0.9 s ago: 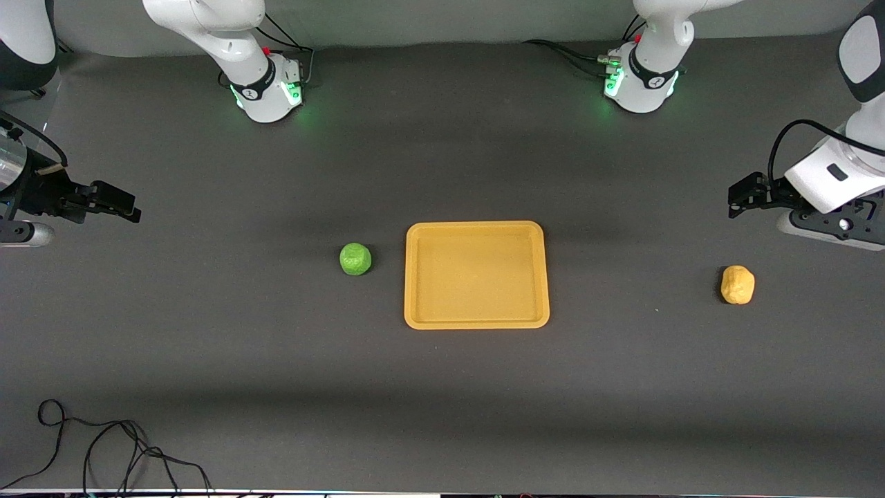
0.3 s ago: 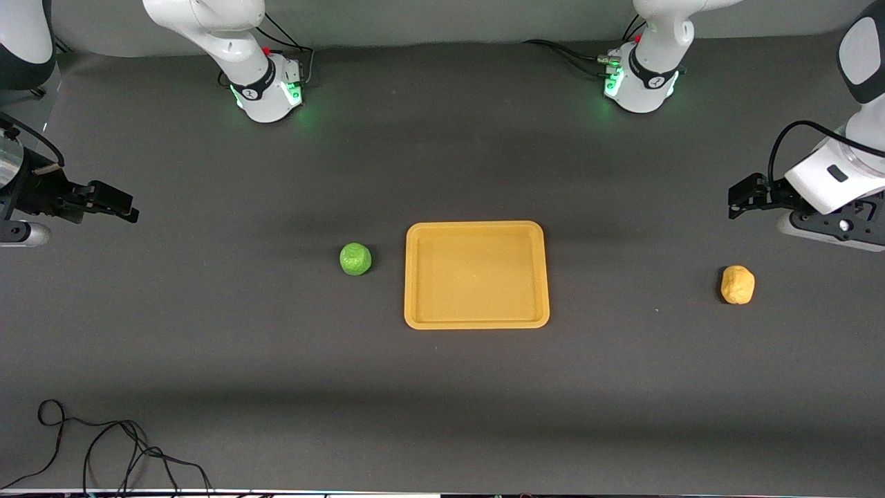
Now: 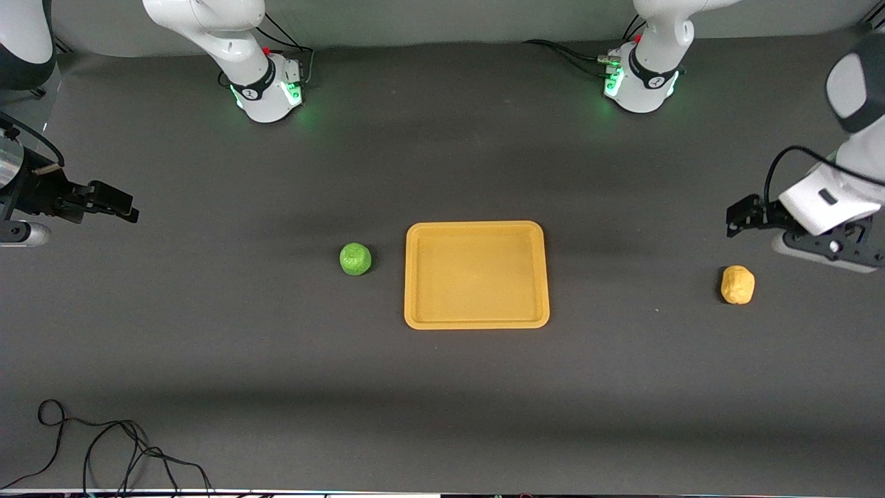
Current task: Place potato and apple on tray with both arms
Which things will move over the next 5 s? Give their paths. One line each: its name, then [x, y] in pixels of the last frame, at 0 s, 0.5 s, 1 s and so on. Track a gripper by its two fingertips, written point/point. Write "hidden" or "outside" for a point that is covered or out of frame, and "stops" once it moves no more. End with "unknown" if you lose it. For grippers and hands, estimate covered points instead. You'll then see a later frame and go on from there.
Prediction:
green apple: [355, 259] [355, 259] [355, 259] [355, 259] [355, 259] [355, 259] [355, 259] [355, 259] [355, 259] [347, 256] [332, 244]
yellow potato: [737, 285] [737, 285] [713, 288] [688, 292] hidden hidden hidden hidden [527, 284] stops
robot's left gripper: [731, 232]/[785, 244] [723, 259]/[764, 276] [726, 283]/[758, 296] [705, 290]/[722, 295] [593, 300]/[611, 301] [520, 280]/[537, 281] [512, 282]/[546, 284] [510, 282]/[544, 284] [550, 301]/[591, 301] [667, 289]/[718, 293] [706, 262]/[761, 269]
robot's right gripper: [84, 218]/[135, 218] [85, 218]/[136, 218] [90, 223]/[139, 223] [102, 235]/[152, 233] [234, 226]/[283, 226] [307, 210]/[352, 211] [312, 233]/[351, 235] [333, 256]/[369, 257] [340, 262]/[373, 263] [338, 260]/[363, 261] [307, 238]/[339, 239]

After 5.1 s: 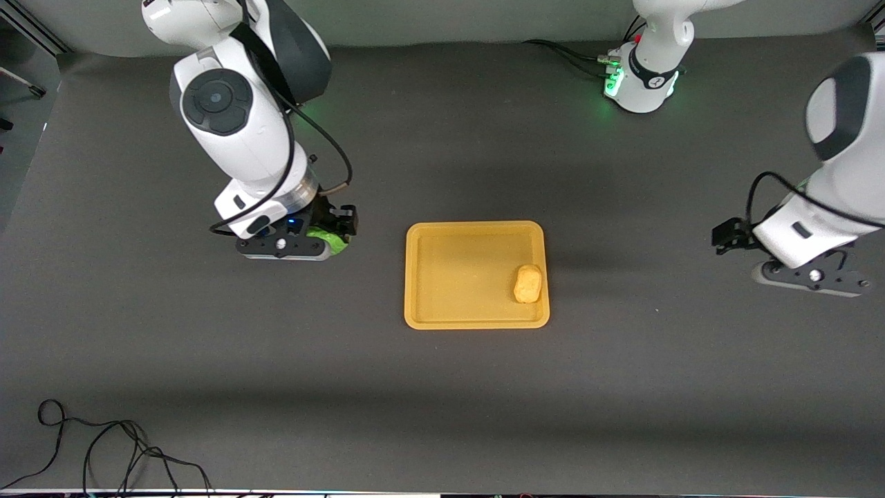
green apple: [328, 239] [410, 243] [472, 251] [473, 269] [473, 278] stops
robot's left gripper: [723, 248]/[780, 256] [768, 231]/[829, 242] [769, 220]/[826, 230] [767, 224]/[824, 235] [770, 234]/[829, 245] [783, 209]/[846, 220] [790, 191]/[854, 202] [784, 191]/[847, 203] [773, 194]/[833, 206] [780, 191]/[841, 203] [770, 189]/[830, 201]
robot's right gripper: [314, 238]/[347, 239] [426, 222]/[458, 225] [453, 262]/[480, 266] [456, 280]/[481, 283] [457, 280]/[490, 284] [417, 265]/[461, 273] [272, 234]/[325, 238] [122, 214]/[172, 217] [81, 213]/[130, 216] stops

